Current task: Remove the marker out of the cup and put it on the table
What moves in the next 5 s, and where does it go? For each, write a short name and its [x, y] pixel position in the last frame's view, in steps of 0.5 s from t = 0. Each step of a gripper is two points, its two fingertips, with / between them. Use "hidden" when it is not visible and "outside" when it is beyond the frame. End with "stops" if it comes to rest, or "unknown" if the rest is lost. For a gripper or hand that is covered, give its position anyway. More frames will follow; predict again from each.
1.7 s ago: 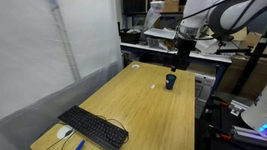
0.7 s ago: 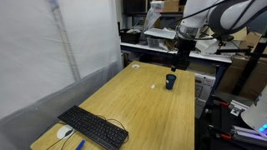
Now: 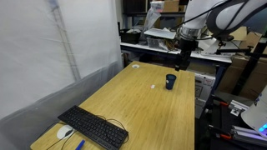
gripper: [183, 64]/[177, 70] [184, 63]/[180, 69] [181, 63]/[181, 69] [180, 65]/[182, 70] [176, 64]/[178, 69] [177, 64]/[179, 69] [177, 65]/[178, 70] [175, 66]/[176, 71] [173, 70]/[173, 75] [173, 73]/[173, 77] [171, 74]/[172, 78]

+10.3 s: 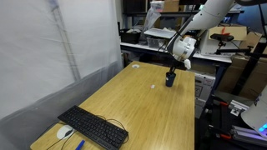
black marker: [170, 78] [171, 73] [172, 65] [174, 71] [174, 79] [172, 84] [167, 88] [164, 91] [163, 94] stops
gripper: [169, 76]/[169, 77] [172, 71]/[172, 72] [170, 60]/[170, 61] [172, 67]/[172, 68] [172, 76]/[173, 77] [170, 81]/[170, 82] [165, 86]/[165, 87] [161, 88]/[162, 90] [159, 88]/[159, 91] [157, 81]/[157, 87] [157, 71]/[157, 76]

